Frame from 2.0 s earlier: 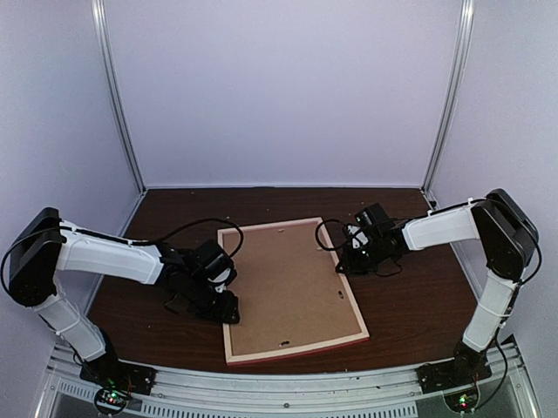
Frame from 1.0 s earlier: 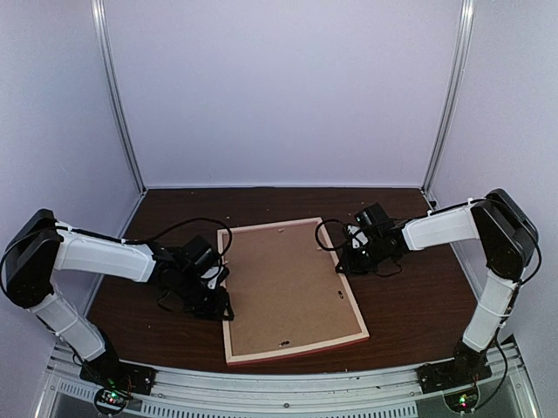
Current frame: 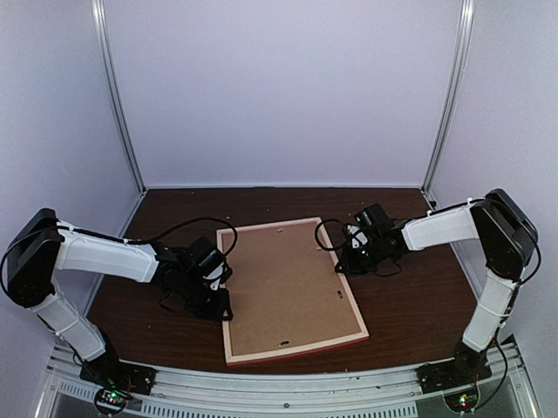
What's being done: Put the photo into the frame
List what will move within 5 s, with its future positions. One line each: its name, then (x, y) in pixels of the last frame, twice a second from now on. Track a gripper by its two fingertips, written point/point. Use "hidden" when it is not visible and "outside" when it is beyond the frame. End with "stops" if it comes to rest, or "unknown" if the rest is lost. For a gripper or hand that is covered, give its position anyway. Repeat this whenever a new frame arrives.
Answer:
robot's left gripper: (221, 316)/(230, 317) (217, 314)/(230, 316) (213, 303)/(235, 307) (214, 294)/(228, 296) (216, 291)/(223, 292) (214, 288)/(220, 290) (213, 287)/(219, 289) stops
robot's right gripper: (336, 271)/(340, 271) (335, 270)/(339, 271) (335, 270)/(339, 271) (335, 270)/(339, 271) (333, 280)/(343, 281) (335, 285)/(350, 285) (329, 304)/(345, 302) (324, 315)/(341, 312) (327, 314)/(341, 312) (330, 312)/(341, 312) (332, 312)/(346, 310)

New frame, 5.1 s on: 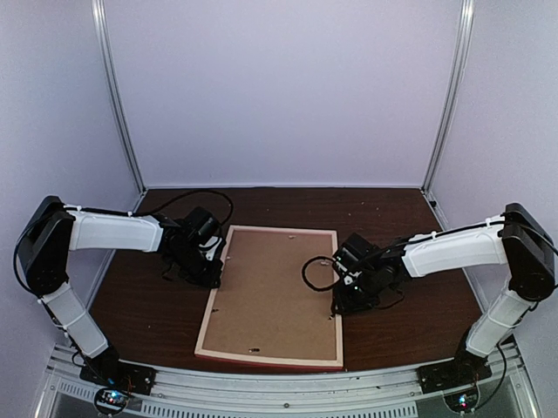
robot's left gripper: (212, 284)/(219, 285) (212, 284)/(219, 285) (212, 284)/(219, 285) (211, 286)/(218, 287) (210, 285)/(221, 287) (214, 274)/(231, 279) (207, 276)/(224, 280) (206, 276)/(223, 281) (206, 277)/(223, 282) (207, 278)/(222, 282) (208, 282)/(218, 285)
robot's right gripper: (333, 311)/(346, 309) (333, 311)/(346, 309) (332, 312)/(344, 308) (333, 317)/(344, 312) (335, 315)/(344, 313) (334, 304)/(341, 303) (330, 298)/(341, 295) (335, 303)/(347, 300) (336, 308)/(349, 305) stops

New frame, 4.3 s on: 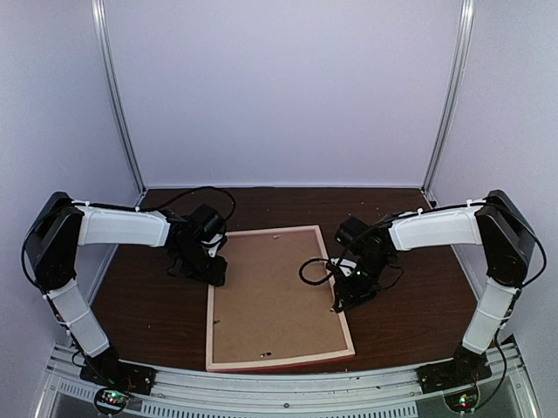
robot's left gripper: (206, 278)/(223, 283) (208, 281)/(219, 284) (210, 283)/(217, 284) (212, 282)/(218, 283) (212, 281)/(218, 282) (213, 281)/(218, 282) (213, 280)/(218, 281) (213, 280)/(218, 281) (219, 278)/(223, 278) stops
robot's right gripper: (336, 311)/(349, 307) (336, 312)/(349, 308) (337, 312)/(350, 308) (336, 310)/(349, 306) (330, 309)/(343, 305) (326, 312)/(340, 308) stops

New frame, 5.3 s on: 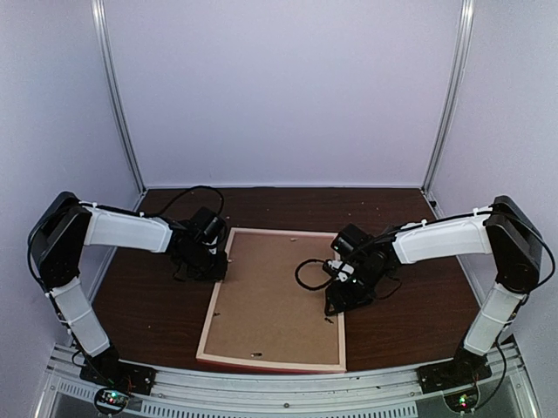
robot's right gripper: (327, 314)/(345, 309) (329, 316)/(347, 310) (329, 319)/(348, 312) (326, 321)/(344, 313) (326, 323)/(344, 315) (327, 329)/(345, 320) (330, 329)/(347, 321) (335, 326)/(352, 318) stops

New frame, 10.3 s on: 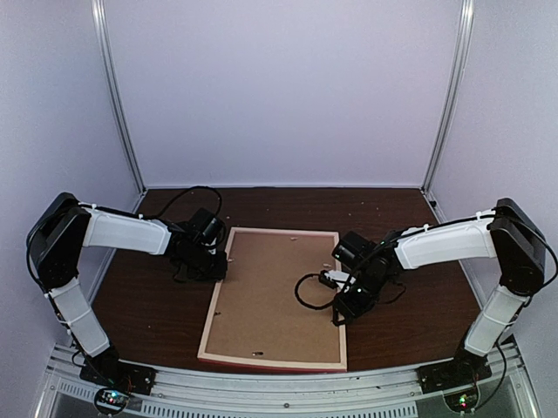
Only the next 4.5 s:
robot's right gripper: (336, 324)/(346, 318) (336, 324)/(347, 317) (329, 306)/(346, 301) (326, 271)/(343, 269) (329, 265)/(342, 264) (331, 256)/(341, 257) (329, 256)/(341, 257) (330, 259)/(342, 258) stops

